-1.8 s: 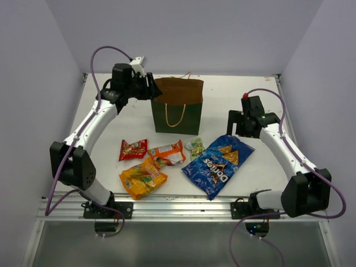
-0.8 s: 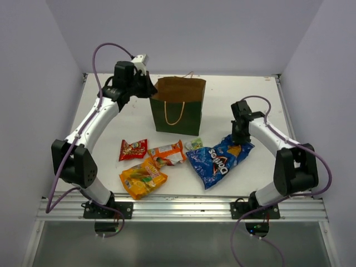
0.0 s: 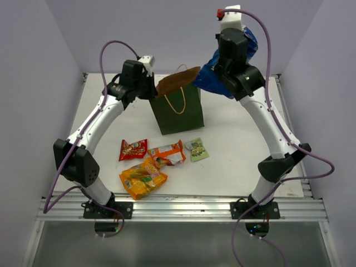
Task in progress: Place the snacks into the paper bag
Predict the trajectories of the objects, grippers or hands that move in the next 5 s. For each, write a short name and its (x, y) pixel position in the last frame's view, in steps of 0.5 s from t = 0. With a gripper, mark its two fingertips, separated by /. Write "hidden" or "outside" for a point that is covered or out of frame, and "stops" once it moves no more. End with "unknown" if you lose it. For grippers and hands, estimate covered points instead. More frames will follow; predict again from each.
green paper bag: (177, 102) (180, 110) (180, 110) (178, 111) stops
blue Doritos bag: (225, 65) (210, 45) (190, 55) (188, 79) (186, 88) (185, 96) (184, 103) stops
orange and white snack packet: (167, 155) (167, 155) (167, 155) (167, 155) (167, 155) (167, 155) (167, 155) (168, 155) (170, 150) (174, 123) (177, 83)
robot's right gripper: (238, 40)/(239, 40) (227, 16)/(229, 16) (205, 26)/(206, 26) (195, 56)/(196, 56) (176, 74)/(190, 68) (177, 87)/(202, 77) (165, 158)/(177, 144) (162, 161)/(172, 149) (173, 152)/(173, 152) (177, 117)/(177, 116) (185, 79)/(186, 78)

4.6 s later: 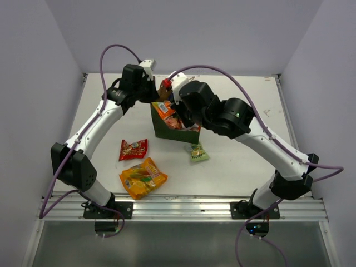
orange and white snack packet: (175, 117) (178, 75) (177, 95) (177, 108) (177, 115) (175, 121) hidden (176, 122) stops
yellow-orange snack bag: (143, 179) (143, 179) (143, 179) (143, 179) (143, 179) (143, 179) (143, 179) (143, 179) (143, 179) (142, 179) (147, 167)
robot's right gripper: (180, 112)/(180, 112) (185, 73)/(186, 73) (187, 94)/(187, 94) (169, 99)/(184, 89) (160, 158)/(169, 144) (144, 174)/(151, 160) (150, 140)/(164, 124) (139, 177)/(146, 160) (147, 183)/(153, 170) (147, 175)/(147, 175) (149, 164)/(149, 164)

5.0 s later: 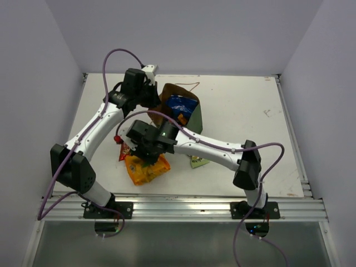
yellow-orange snack bag: (147, 166) (161, 125) (173, 97) (173, 99) (173, 106) (171, 106) (172, 108) (173, 111) (171, 113) (168, 113) (165, 113)
robot's left gripper: (160, 102)/(160, 102) (162, 99)/(162, 99) (162, 97)/(162, 97) (162, 98)/(162, 98) (163, 98)/(163, 98) (158, 98)/(158, 98) (160, 97)/(160, 97) (163, 98)/(163, 98) (159, 99)/(159, 99) (153, 99)/(153, 99) (152, 99)/(152, 99)
robot's right gripper: (148, 161)/(148, 161) (164, 110)/(164, 110) (184, 76)/(184, 76) (181, 77)/(181, 77) (182, 98)/(182, 98) (180, 99)/(180, 99) (180, 98)/(190, 91) (201, 114)/(217, 108) (185, 147)/(197, 142) (186, 150)/(198, 145) (190, 161)/(200, 156)

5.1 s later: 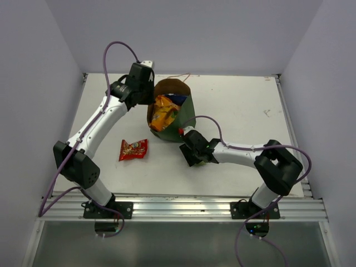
small green snack packet: (198, 156) (196, 157) (208, 153) (210, 154) (210, 153) (209, 147) (191, 66) hidden (173, 100) stops
robot's right gripper: (190, 161)/(198, 155) (196, 157)/(199, 156) (207, 121)/(207, 121) (202, 158)/(220, 150) (202, 156)/(217, 152) (210, 146)/(210, 146) (187, 73)/(187, 73) (160, 101)/(171, 96) (147, 147)/(153, 135) (148, 167)/(152, 156) (132, 157)/(136, 147)

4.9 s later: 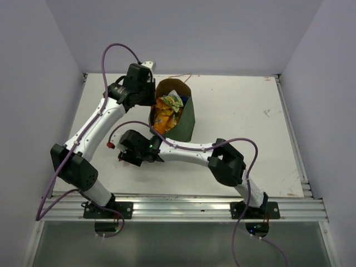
red snack packet: (133, 150) (135, 151) (142, 150) (159, 139) (167, 106) (170, 104) stops
robot's right gripper: (134, 159)/(138, 149) (127, 150)/(133, 141) (134, 147)/(134, 147) (154, 135)/(154, 135) (163, 90)/(163, 90) (164, 94)/(164, 94) (159, 104)/(165, 100) (176, 85)/(189, 79) (181, 106)/(186, 104) (186, 105)/(194, 103) (189, 109)/(198, 106)

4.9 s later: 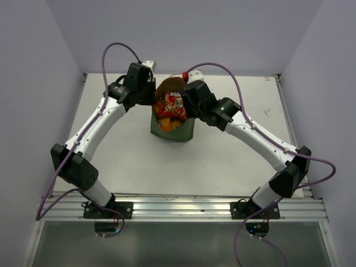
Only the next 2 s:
green paper bag: (172, 110) (172, 110) (171, 113) (167, 126) (176, 138)
yellow-orange snack bag: (169, 117) (169, 117) (168, 120) (165, 132) (174, 143)
red snack packet: (171, 106) (171, 106) (170, 109) (167, 121) (177, 133)
robot's left gripper: (155, 100)/(155, 100) (155, 100)/(155, 100) (155, 101)/(155, 101) (147, 114)/(147, 114) (156, 130)/(156, 130)
robot's right gripper: (189, 108)/(199, 105) (187, 112)/(195, 109) (191, 114)/(191, 114) (190, 129)/(190, 129) (202, 141)/(202, 141)

